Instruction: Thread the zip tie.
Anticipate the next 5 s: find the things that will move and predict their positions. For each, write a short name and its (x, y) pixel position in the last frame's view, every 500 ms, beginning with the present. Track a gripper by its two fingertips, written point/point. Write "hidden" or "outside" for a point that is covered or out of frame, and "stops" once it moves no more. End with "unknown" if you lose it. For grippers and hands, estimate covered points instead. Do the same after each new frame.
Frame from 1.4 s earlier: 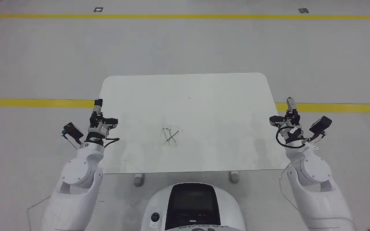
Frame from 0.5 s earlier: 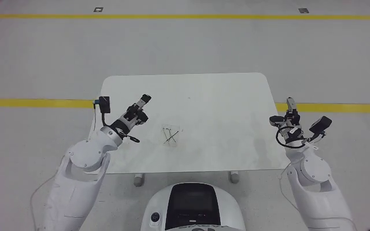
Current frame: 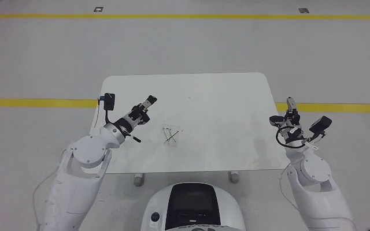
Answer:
robot's left gripper: (144, 114)/(154, 98) (155, 131)/(174, 118) (160, 134)/(184, 127) (155, 137)/(181, 133) (154, 132)/(182, 133) (153, 131)/(181, 131) (156, 126)/(185, 132) (155, 127)/(183, 135) (151, 126)/(179, 137) (152, 123)/(177, 137) (152, 123)/(177, 136)

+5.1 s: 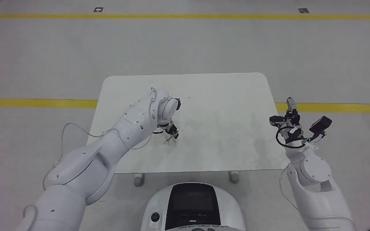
robot's left gripper: (152, 123)/(177, 136) (152, 123)/(177, 136) (153, 128)/(179, 138) (152, 127)/(179, 136) (158, 130)/(174, 135) (162, 132)/(173, 136) (164, 133)/(175, 137) (165, 134)/(173, 136) (168, 134)/(174, 136) (169, 136)/(174, 137) (170, 138)/(170, 138)

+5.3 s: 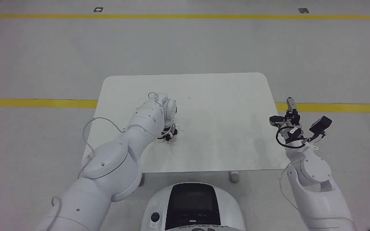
black zip tie: (169, 136) (167, 132) (167, 132) (166, 131) (166, 131) (166, 129) (166, 128) (166, 127) (165, 127) (164, 130) (162, 132)
robot's left gripper: (169, 137)/(169, 137) (168, 132)/(168, 133) (168, 131)/(168, 131) (169, 130)/(169, 130) (168, 129)/(169, 129) (168, 128)/(168, 128) (168, 125)/(168, 125) (168, 125)/(168, 125) (165, 127)/(165, 127) (163, 133)/(163, 133) (165, 138)/(165, 139)

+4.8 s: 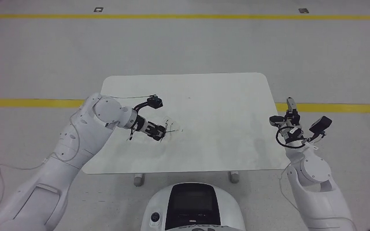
black zip tie: (164, 133) (160, 132) (156, 131) (153, 131) (153, 128) (156, 124) (161, 124) (165, 126) (167, 129) (170, 133) (172, 135)
robot's left gripper: (163, 135)/(164, 135) (166, 139)/(166, 139) (162, 135)/(162, 135) (152, 132)/(152, 132) (152, 132)/(152, 132) (155, 125)/(155, 125) (159, 124)/(159, 124) (164, 128)/(164, 128) (165, 130)/(166, 130) (169, 137)/(169, 137) (171, 138)/(171, 138)
robot's right gripper: (291, 97)/(274, 117) (291, 97)/(274, 117) (291, 97)/(274, 117) (291, 97)/(274, 117) (291, 97)/(274, 117) (261, 93)/(250, 116) (242, 93)/(236, 118) (218, 102)/(212, 131) (207, 103)/(202, 133) (192, 106)/(188, 140) (189, 104)/(182, 140)

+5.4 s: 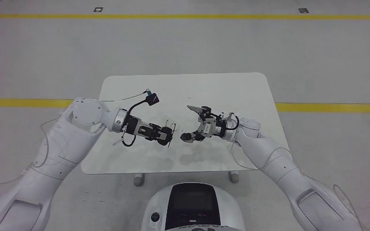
black zip tie: (172, 135) (172, 135) (172, 135) (172, 135) (172, 135) (172, 135) (174, 127) (176, 119) (177, 111) (180, 107) (180, 108)
robot's left gripper: (171, 138)/(171, 138) (171, 138)/(171, 138) (171, 138)/(171, 138) (171, 138)/(171, 138) (171, 138)/(171, 138) (171, 138)/(171, 138) (165, 134)/(171, 141) (170, 124)/(170, 122) (168, 118)/(164, 110) (173, 118)/(165, 104) (173, 118)/(165, 103)
robot's right gripper: (189, 104)/(181, 139) (181, 116)/(178, 130) (177, 118)/(175, 126) (175, 119)/(174, 125) (173, 121)/(172, 124) (173, 122)/(173, 122) (180, 115)/(180, 116) (183, 106)/(183, 107) (185, 100)/(185, 101) (191, 99)/(190, 99) (190, 99)/(189, 99)

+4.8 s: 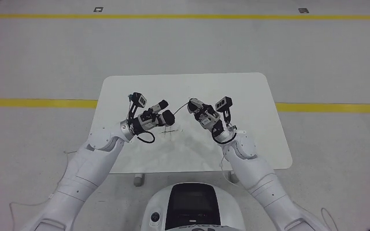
black zip tie: (181, 107) (178, 109) (175, 110) (175, 111) (174, 112) (174, 111) (176, 111) stops
robot's left gripper: (173, 117)/(165, 103) (176, 118)/(167, 102) (177, 117)/(169, 101) (178, 117)/(171, 101) (178, 117)/(171, 101) (178, 117)/(171, 101) (178, 117)/(171, 101) (179, 114)/(175, 104) (179, 112)/(177, 106) stops
robot's right gripper: (190, 99)/(190, 99) (185, 103)/(184, 103) (182, 104)/(182, 104) (182, 103)/(182, 104) (180, 104)/(180, 105) (180, 104)/(180, 104) (183, 104)/(183, 104) stops

